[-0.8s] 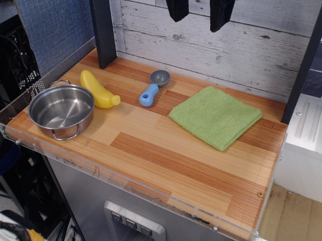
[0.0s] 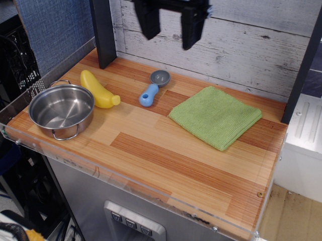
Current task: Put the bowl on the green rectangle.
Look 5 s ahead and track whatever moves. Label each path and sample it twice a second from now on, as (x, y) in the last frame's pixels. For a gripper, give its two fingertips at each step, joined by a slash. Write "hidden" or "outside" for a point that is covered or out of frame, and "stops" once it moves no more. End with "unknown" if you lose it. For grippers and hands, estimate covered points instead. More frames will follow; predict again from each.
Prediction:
steel pot with two handles: (62, 110) (62, 110) (62, 110) (62, 110) (62, 110) (62, 110) (62, 110) (63, 114) (65, 113) (70, 113) (67, 112)
yellow toy banana: (99, 91) (99, 91) (99, 91) (99, 91) (99, 91) (99, 91) (99, 91) (99, 91) (99, 91) (108, 88) (120, 83)
black robot gripper: (151, 37)/(188, 48) (116, 50)/(150, 59) (80, 62)/(113, 71) (65, 71)/(92, 82) (67, 97)/(93, 110) (72, 121)/(99, 134) (85, 113)/(112, 125) (76, 119)/(101, 130) (77, 124)/(104, 138) (85, 125)/(104, 137) (85, 117)/(94, 125)

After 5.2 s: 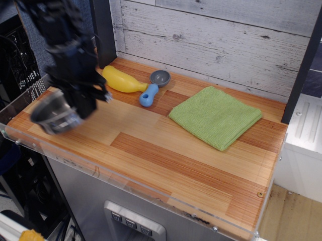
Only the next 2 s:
steel pot with two handles: (60, 110) (112, 91) (163, 71) (190, 88) (194, 106)
black robot gripper: (78, 111)/(86, 117) (131, 94)/(139, 99) (184, 76)/(192, 81) (212, 99)/(219, 104) (215, 119)/(222, 124)

